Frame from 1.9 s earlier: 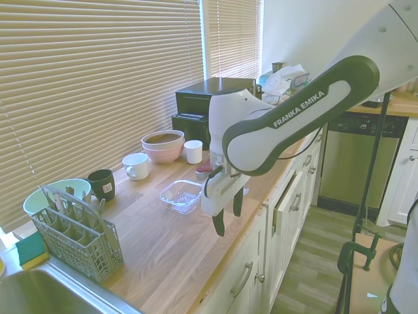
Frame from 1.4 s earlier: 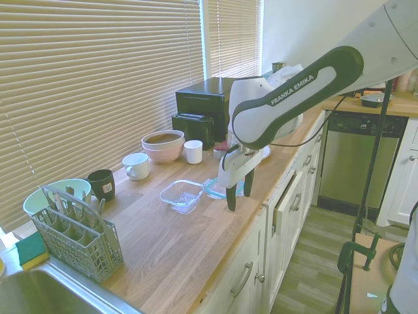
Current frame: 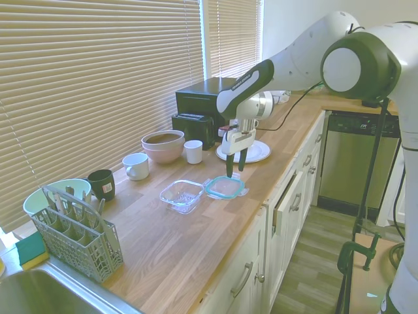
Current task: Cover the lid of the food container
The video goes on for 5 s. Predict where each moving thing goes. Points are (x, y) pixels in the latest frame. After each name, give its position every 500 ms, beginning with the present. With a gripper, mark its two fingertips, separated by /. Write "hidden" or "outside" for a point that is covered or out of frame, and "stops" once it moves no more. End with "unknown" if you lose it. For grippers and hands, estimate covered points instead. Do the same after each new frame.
clear lid with teal rim: (225, 187) (225, 187) (225, 187) (224, 188) (224, 188) (223, 189) (223, 190) (224, 189) (226, 183) (229, 178) (228, 169)
robot gripper: (229, 177)/(241, 171) (224, 180)/(235, 173) (222, 180)/(233, 173) (223, 180)/(233, 174) (224, 181)/(233, 174) (225, 181)/(232, 176) (228, 182)/(232, 179) (229, 178)/(231, 176) (230, 168)/(232, 166) (230, 159)/(232, 157) (227, 152)/(229, 150)

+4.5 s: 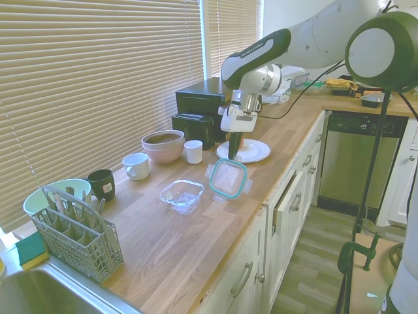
clear lid with teal rim: (229, 179) (228, 170) (218, 163) (207, 162) (201, 164) (194, 169) (189, 177) (189, 180) (191, 176) (189, 173) (187, 171)
robot gripper: (231, 160)/(233, 158) (227, 152)/(229, 150) (215, 143)/(218, 141) (204, 142)/(206, 140) (195, 146)/(197, 144) (184, 156)/(187, 154) (175, 173)/(177, 171) (173, 180)/(176, 177) (176, 171)/(179, 168) (177, 164)/(179, 161) (174, 162)/(177, 159)

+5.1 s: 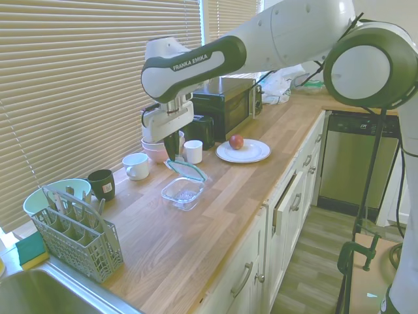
clear lid with teal rim: (186, 170) (182, 177) (182, 180) (184, 183) (185, 183) (183, 183) (182, 183) stops
square glass food container: (184, 194) (180, 195) (180, 193) (180, 192) (181, 190) (180, 189) (180, 188) stops
robot gripper: (173, 161)/(176, 158) (166, 173)/(168, 171) (163, 182)/(165, 179) (164, 189)/(167, 187) (166, 193)/(169, 190) (164, 193)/(167, 190) (163, 192)/(165, 189) (162, 190)/(165, 187) (162, 189)/(165, 187) (161, 187)/(167, 183) (160, 184)/(172, 175)

